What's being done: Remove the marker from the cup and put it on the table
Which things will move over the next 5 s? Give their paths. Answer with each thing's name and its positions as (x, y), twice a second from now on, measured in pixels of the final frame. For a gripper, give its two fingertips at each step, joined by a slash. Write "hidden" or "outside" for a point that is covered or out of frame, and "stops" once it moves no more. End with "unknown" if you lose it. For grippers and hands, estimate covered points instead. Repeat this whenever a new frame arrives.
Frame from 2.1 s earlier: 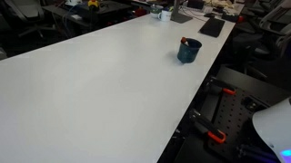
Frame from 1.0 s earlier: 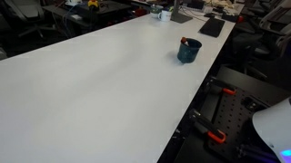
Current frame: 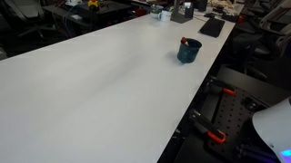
gripper: (200, 11)/(189, 17) (205, 14)/(194, 21) (207, 22)/(197, 29) (202, 23)/(191, 30) (202, 23)/(191, 31) (200, 22)/(190, 30) (199, 21)/(189, 29) (196, 21)/(189, 30) (189, 16)/(185, 26) (188, 18)/(184, 28) (182, 24)/(179, 34)

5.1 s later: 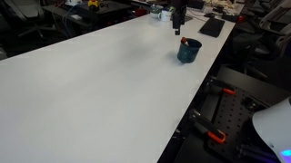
white marker with brown cap: (188, 47) (188, 47) (188, 47) (188, 47) (188, 47) (188, 47) (188, 47) (189, 47) (190, 46) (192, 46) (192, 38)
gripper: (182, 25)/(178, 34) (177, 27)/(172, 35) (176, 30)/(174, 37) (183, 30)/(183, 36) (187, 28)/(187, 35) (185, 31)/(183, 38) (185, 33)/(184, 41) (187, 39)/(186, 43) (188, 40)/(187, 42) (188, 40)/(188, 42) (191, 31)/(191, 32)

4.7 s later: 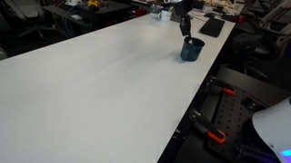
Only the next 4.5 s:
white marker with brown cap: (192, 45) (193, 34) (191, 23) (174, 20) (158, 22) (153, 32) (149, 38) (149, 43) (139, 53) (135, 60)
gripper: (189, 39)/(188, 41) (192, 26)/(192, 28) (188, 14)/(187, 16) (172, 10)/(171, 12) (157, 11)/(156, 13) (149, 20)/(147, 20) (150, 30)/(149, 30) (151, 30)/(149, 30) (154, 32)/(149, 31) (154, 32)/(149, 31)

